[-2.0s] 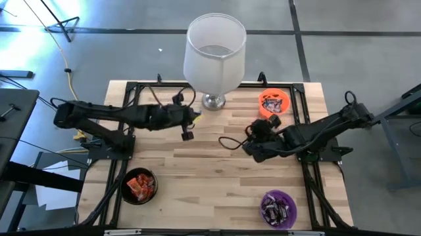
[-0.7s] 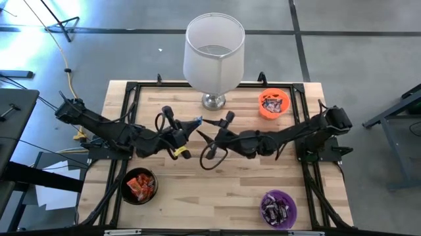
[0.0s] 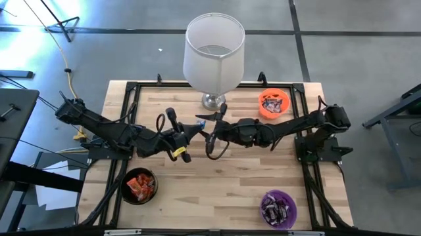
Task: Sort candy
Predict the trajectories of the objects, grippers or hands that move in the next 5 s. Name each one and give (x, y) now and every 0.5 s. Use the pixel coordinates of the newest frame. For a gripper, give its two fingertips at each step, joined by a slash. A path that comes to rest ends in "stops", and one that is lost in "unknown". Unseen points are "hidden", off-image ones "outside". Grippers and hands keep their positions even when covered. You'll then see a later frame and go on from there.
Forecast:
blue wrapped candy: (201, 124) (201, 123) (203, 123) hidden hidden (271, 96) (270, 98) (269, 100) hidden (268, 101) (268, 101)
robot's left gripper: (203, 125)/(203, 125) (203, 125)/(203, 125) (192, 112)/(192, 114) (174, 107)/(177, 110) (169, 107)/(171, 111) (166, 104)/(169, 107) (167, 105)/(170, 109) (166, 105)/(169, 108) (155, 120)/(158, 123) (160, 134)/(162, 137) (164, 141)/(165, 144)
robot's right gripper: (192, 126)/(196, 116) (193, 124)/(194, 122) (195, 121)/(195, 120) (236, 110)/(236, 110) (282, 101)/(282, 101) (283, 90)/(284, 90) (280, 90)/(282, 89) (277, 92)/(285, 88) (262, 103)/(269, 98) (245, 138)/(249, 131) (242, 149)/(244, 142)

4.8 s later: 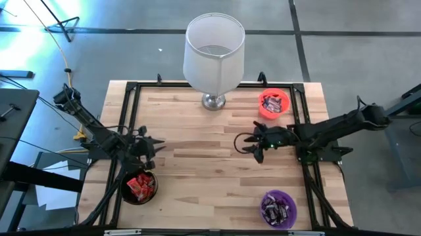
black bowl of red candies: (139, 186) (139, 186) (139, 186) (139, 186) (139, 186) (139, 186) (139, 186) (139, 186) (137, 190) (135, 194) (135, 195)
robot's left gripper: (165, 143)/(166, 146) (162, 138)/(163, 141) (161, 139)/(163, 142) (161, 139)/(163, 142) (161, 139)/(163, 142) (161, 139)/(163, 142) (161, 139)/(163, 142) (162, 139)/(163, 143) (167, 159)/(167, 163) (162, 164)/(160, 168) (163, 147)/(162, 151)
robot's right gripper: (242, 148)/(244, 141) (245, 151)/(247, 143) (249, 152)/(251, 145) (253, 148)/(256, 142) (255, 149)/(257, 143) (257, 142)/(258, 136) (262, 132)/(262, 126) (265, 128)/(265, 123) stops

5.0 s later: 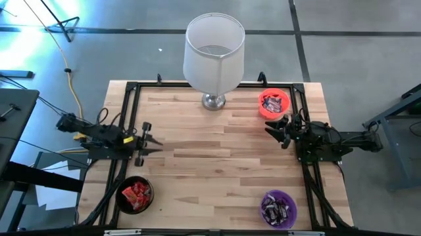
robot's left gripper: (163, 147)/(162, 151) (164, 119)/(165, 122) (155, 101)/(158, 104) (151, 97)/(154, 99) stops

